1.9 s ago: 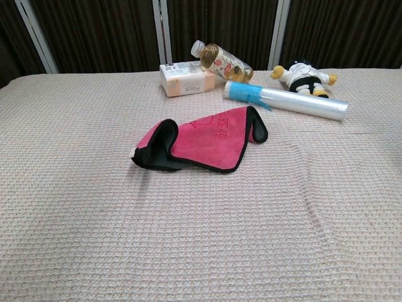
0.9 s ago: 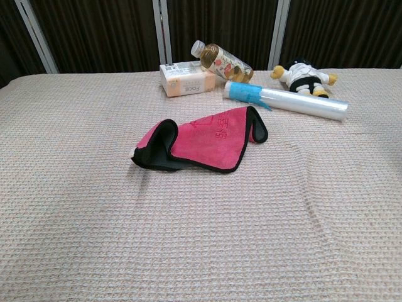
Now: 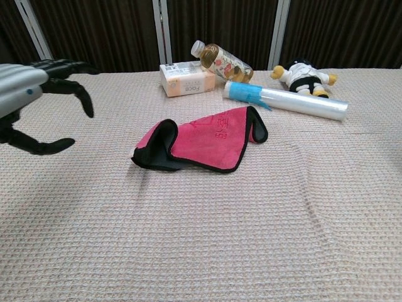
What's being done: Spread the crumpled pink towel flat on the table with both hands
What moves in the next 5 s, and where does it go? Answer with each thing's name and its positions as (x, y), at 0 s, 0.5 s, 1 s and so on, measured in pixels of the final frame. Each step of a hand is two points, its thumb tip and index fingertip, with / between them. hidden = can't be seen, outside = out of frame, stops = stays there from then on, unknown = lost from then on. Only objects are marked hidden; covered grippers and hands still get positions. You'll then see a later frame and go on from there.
pink towel with black trim: (202, 141) (202, 141) (202, 141) (202, 141) (202, 141) (201, 142) (201, 136) (214, 111) (220, 91) (205, 60) (190, 46)
left robot hand: (74, 141)/(91, 116) (127, 140)/(144, 131) (148, 152)/(163, 148) (143, 154)/(154, 155) (134, 155)/(141, 155) (136, 160)/(135, 158) (128, 154)/(130, 150) outside outside outside outside
right robot hand: outside outside outside outside outside outside outside outside (400, 94)/(393, 39) (397, 91)/(388, 38) (392, 91)/(382, 40)

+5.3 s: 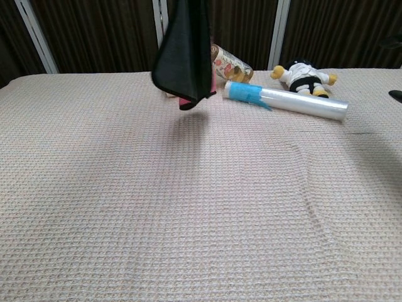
pink towel with black trim: (187, 47) (243, 68) (260, 67) (284, 69) (249, 78) (269, 80) (298, 82) (311, 83) (277, 80) (281, 82) (308, 86)
right robot hand: (389, 93)/(379, 43) (377, 90)/(368, 45) (363, 99)/(354, 58) (357, 108)/(347, 66) (339, 121)/(327, 76) (343, 116)/(333, 72) (353, 110)/(345, 66) (361, 108)/(353, 64) (368, 115)/(360, 71) (364, 123)/(355, 79) (372, 114)/(363, 71)

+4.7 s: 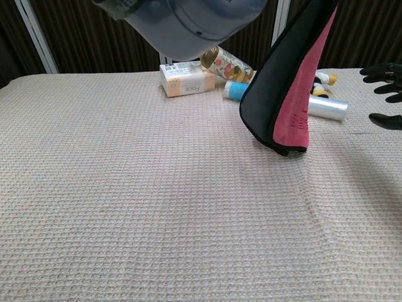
pink towel with black trim: (288, 83) (327, 88) (336, 90) (333, 85) (327, 85) (329, 84) (300, 75) (259, 62) (226, 53) (236, 31) (244, 49)
right robot hand: (369, 116)/(360, 72) (374, 113)/(365, 70) (361, 128)/(353, 81) (352, 138)/(351, 99) (352, 129)/(352, 106) (357, 126)/(355, 115) (349, 104)/(349, 95) (323, 53)/(325, 43) (290, 5)/(293, 0) outside (315, 3)/(317, 0)

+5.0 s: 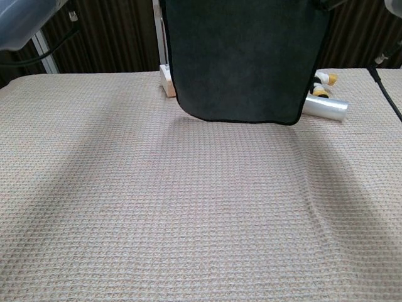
pink towel with black trim: (244, 49) (248, 108) (249, 137) (247, 151) (248, 162) (250, 170) (252, 175) (256, 182) (258, 193) stops
left robot hand: outside (138, 71)/(138, 67) (138, 116)/(136, 113) (137, 149)/(136, 146) (131, 165)/(130, 162) (124, 172)/(124, 169) (134, 182)/(133, 179) (140, 201)/(140, 198) (140, 220)/(165, 178) (119, 208)/(148, 144) (6, 172)/(29, 96)
right robot hand: (315, 3)/(317, 0) (328, 82)/(328, 70) (337, 138)/(334, 130) (347, 172)/(343, 165) (352, 194)/(348, 187) (356, 207)/(352, 199) (355, 216)/(351, 209) (357, 228)/(353, 219) (360, 234)/(332, 196) (376, 218)/(351, 157) (401, 159)/(398, 103)

